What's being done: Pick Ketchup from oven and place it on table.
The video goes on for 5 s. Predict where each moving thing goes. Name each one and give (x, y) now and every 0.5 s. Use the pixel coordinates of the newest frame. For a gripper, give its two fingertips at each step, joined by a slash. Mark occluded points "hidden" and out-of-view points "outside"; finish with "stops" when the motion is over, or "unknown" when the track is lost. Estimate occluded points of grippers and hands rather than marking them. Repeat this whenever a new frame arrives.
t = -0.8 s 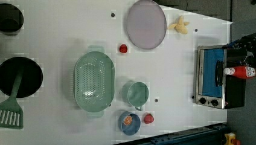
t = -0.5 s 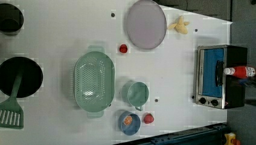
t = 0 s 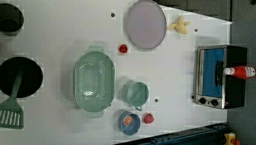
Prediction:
red ketchup bottle: (241, 72) (241, 72) (241, 72) (241, 72) (241, 72) (242, 71) (244, 69) (248, 68) (253, 67) (249, 62) (214, 62)

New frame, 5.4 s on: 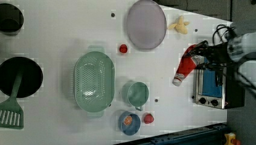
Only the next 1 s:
red ketchup bottle: (187, 64) (177, 74) (170, 78)
black robot gripper: (186, 55)/(194, 68) (177, 65)/(183, 77) (169, 70)/(176, 81)

